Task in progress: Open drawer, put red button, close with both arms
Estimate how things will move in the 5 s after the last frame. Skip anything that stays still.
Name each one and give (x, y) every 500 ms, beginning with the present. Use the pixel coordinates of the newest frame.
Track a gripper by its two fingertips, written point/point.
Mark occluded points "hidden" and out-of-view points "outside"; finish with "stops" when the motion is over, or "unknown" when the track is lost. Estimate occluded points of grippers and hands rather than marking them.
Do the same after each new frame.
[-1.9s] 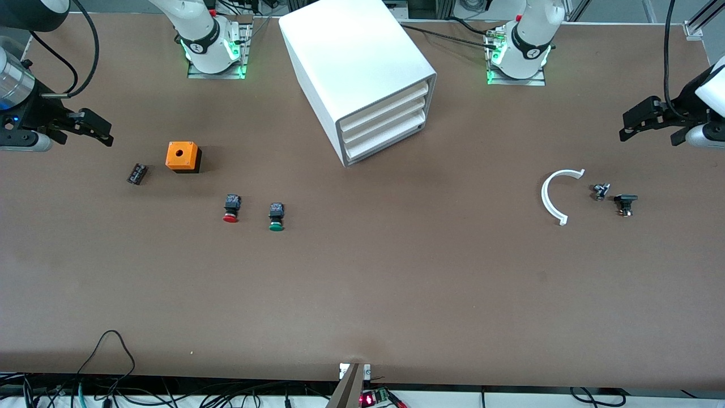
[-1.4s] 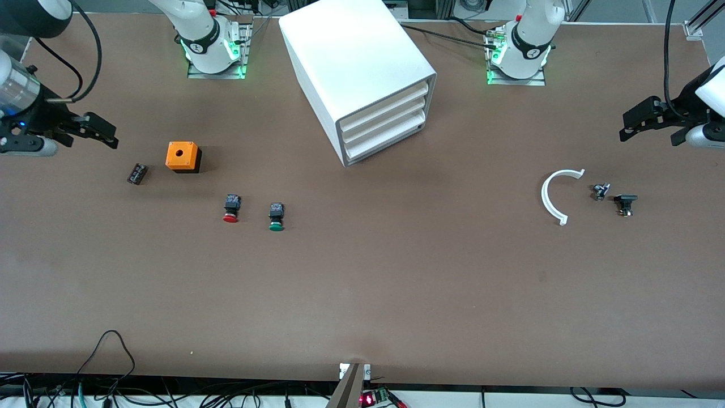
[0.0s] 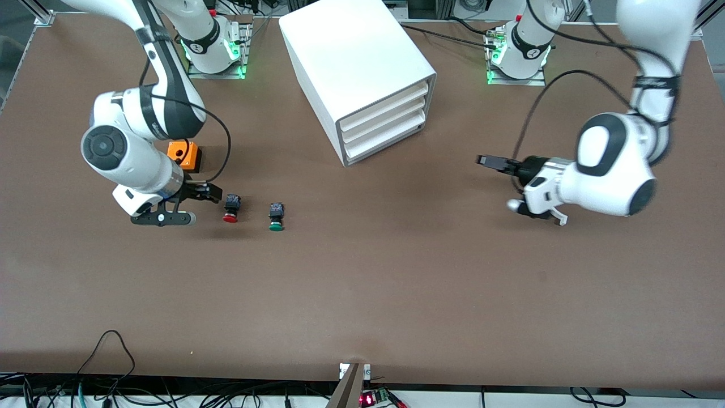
red push button: (231, 207) (231, 207) (231, 207) (231, 207) (231, 207) (231, 207) (229, 216) (227, 229) (285, 212) (355, 183) (390, 157)
white drawer: (365, 84) (365, 84) (365, 84) (376, 102) (390, 125) (403, 147) stops
robot's left gripper: (477, 159)/(500, 166) (408, 126)/(425, 134) (394, 111)/(410, 118) (390, 109)/(400, 113) (411, 137)/(414, 139) (430, 171)/(435, 172) (430, 176)/(446, 180) (457, 198)/(474, 202) (514, 194)/(539, 205) (580, 164)/(619, 178) (604, 151)/(650, 159)
robot's right gripper: (180, 199)/(214, 200) (197, 202)/(228, 205) (212, 205)/(241, 208) (216, 203)/(245, 206) (224, 204)/(240, 205) (232, 205)/(244, 205) (222, 213)/(235, 213) (208, 231)/(224, 226) (269, 220)/(282, 207) (346, 196)/(348, 181) (388, 163)/(383, 151)

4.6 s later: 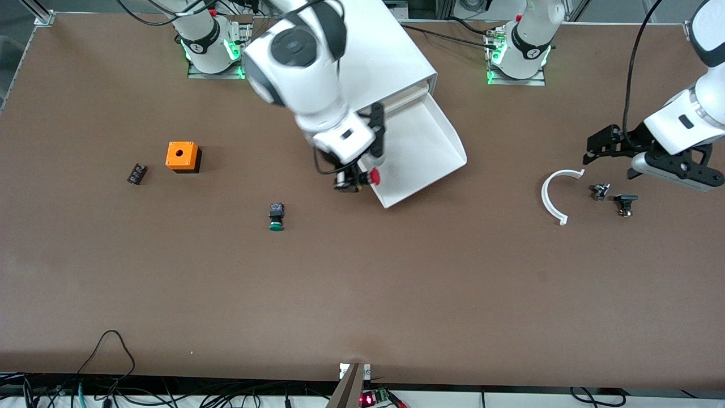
red push button: (362, 179) (393, 154) (400, 151) (401, 150) (401, 150) (401, 150) (401, 150) (401, 150) (401, 149) (400, 149) (387, 129)
white drawer: (404, 150) (404, 150) (404, 150) (404, 150) (404, 150) (404, 150) (404, 150) (404, 150) (404, 149) (403, 148) (390, 127)
robot's left gripper: (585, 161)/(625, 175) (602, 152)/(649, 159) (591, 153)/(637, 156) (594, 154)/(641, 157) (594, 154)/(641, 157) (592, 157)/(638, 160) (559, 189)/(600, 191) (494, 206)/(528, 201) (450, 211)/(478, 201) (428, 198)/(455, 188) (403, 176)/(430, 168)
robot's right gripper: (353, 191)/(354, 177) (388, 166)/(383, 154) (395, 164)/(389, 153) (398, 159)/(391, 148) (407, 163)/(395, 137) (387, 182)/(387, 151) (323, 194)/(353, 167) (225, 199)/(268, 195) (157, 181)/(201, 189) (85, 175)/(129, 188) (64, 169)/(105, 177)

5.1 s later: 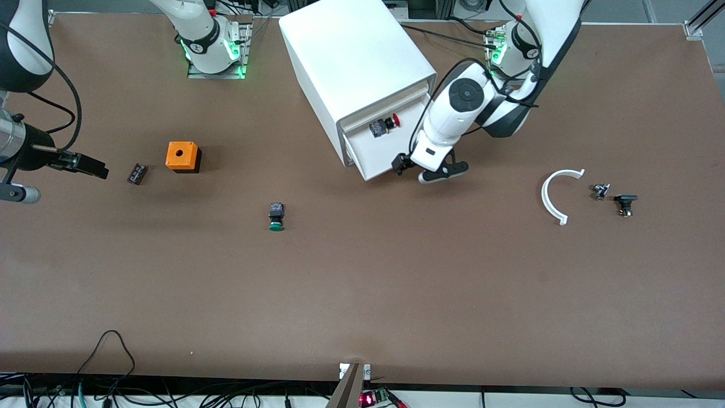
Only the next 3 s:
white drawer: (387, 122) (373, 99) (365, 85) stops
robot's left gripper: (399, 172)/(426, 165) (388, 156)/(416, 151) (381, 141)/(409, 138) (400, 161)/(429, 155) (474, 197)/(505, 188) (544, 171)/(585, 167) (589, 158)/(634, 160)
robot's right gripper: (64, 166)/(105, 174) (72, 148)/(111, 155) (68, 154)/(109, 156) stops

